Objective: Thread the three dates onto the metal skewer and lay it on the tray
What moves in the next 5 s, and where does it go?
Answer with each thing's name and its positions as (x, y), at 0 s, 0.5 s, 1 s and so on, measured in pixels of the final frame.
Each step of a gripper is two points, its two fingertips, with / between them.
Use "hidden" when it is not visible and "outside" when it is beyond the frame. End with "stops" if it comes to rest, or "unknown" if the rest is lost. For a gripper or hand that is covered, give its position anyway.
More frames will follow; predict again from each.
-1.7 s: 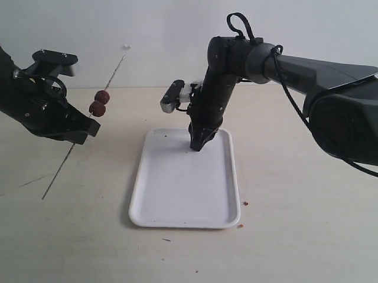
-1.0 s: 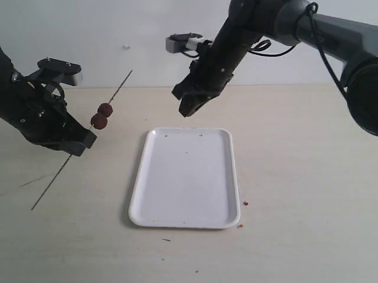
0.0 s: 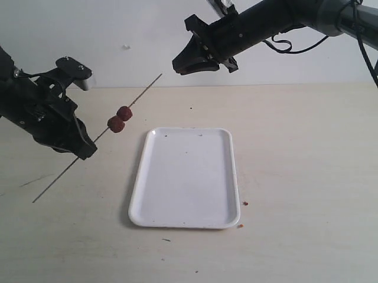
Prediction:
thin metal skewer: (97, 138) (99, 127) (106, 118) (121, 116) (123, 115) (125, 115) (124, 112) (125, 112) (125, 112) (124, 112) (130, 110)
dark red date: (116, 124) (115, 118) (120, 110) (134, 110) (135, 110) (137, 109) (136, 106) (136, 107) (136, 107) (136, 106) (142, 105)
dark red date: (125, 114) (124, 109) (128, 102) (142, 102) (144, 101) (145, 101) (145, 97) (145, 98) (145, 98) (145, 98) (150, 96)
dark red date: hidden (184, 64) hidden hidden hidden hidden hidden (197, 62) hidden hidden hidden
robot's left gripper: (94, 151)/(94, 152) (89, 134)/(90, 135) (98, 129)/(98, 130) (108, 125)/(108, 126) (108, 125)/(108, 126) (113, 126)/(114, 127) (113, 123)/(113, 124) (113, 125)/(114, 126) (113, 125)/(114, 126) (113, 125)/(114, 126) (119, 124)/(119, 125)
robot's right gripper: (173, 67)/(179, 71) (173, 66)/(180, 71) (177, 52)/(185, 57) (178, 55)/(186, 60) (179, 63)/(186, 67) (182, 62)/(189, 66) (182, 62)/(190, 66) (186, 61)/(193, 65) (186, 59)/(193, 64) (183, 60)/(190, 65) (176, 62)/(183, 66)

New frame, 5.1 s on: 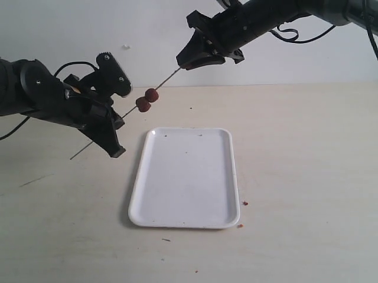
thin metal skewer: (132, 109) (132, 107) (132, 104) (132, 102) (112, 98) (144, 135) (171, 160) (172, 168) (167, 172) (171, 175) (175, 176)
dark red date: (143, 104) (144, 100) (145, 96) (146, 92) (117, 85) (151, 120) (176, 145) (178, 152) (175, 154) (174, 157) (174, 159)
dark red date: (152, 95) (152, 91) (153, 87) (154, 83) (121, 73) (154, 108) (178, 134) (180, 142) (177, 145) (174, 148) (171, 150)
dark red date: hidden hidden hidden hidden (121, 51) (158, 90) (180, 117) (183, 127) (180, 132) (175, 135) (170, 137)
robot's left gripper: (122, 124)/(123, 125) (123, 119)/(124, 121) (125, 118)/(126, 119) (125, 113)/(126, 114) (105, 103)/(106, 103) (168, 151)/(169, 151) (180, 167)/(182, 167) (172, 179)/(190, 177) (168, 180)/(194, 179) (167, 179)/(205, 177) (173, 178)/(200, 177)
robot's right gripper: (176, 62)/(183, 66) (164, 68)/(172, 72) (142, 69)/(168, 80) (149, 76)/(176, 85) (202, 57)/(226, 62) (240, 78)/(240, 78) (244, 79)/(245, 79) (242, 73)/(242, 73) (241, 73)/(241, 73) (240, 73)/(240, 73) (238, 73)/(238, 73)

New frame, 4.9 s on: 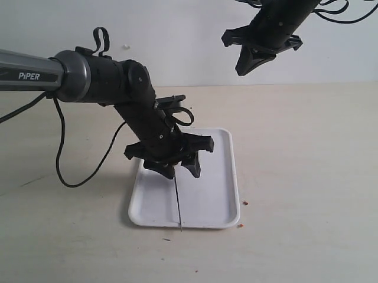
robot's left gripper: (175, 176)/(202, 175) (166, 162)/(183, 163) (152, 131)/(153, 131) (0, 131)/(1, 131) outside stops
robot's right gripper: (239, 73)/(240, 73) (252, 52)/(252, 52) (283, 44)/(284, 44) outside outside outside outside outside outside outside outside

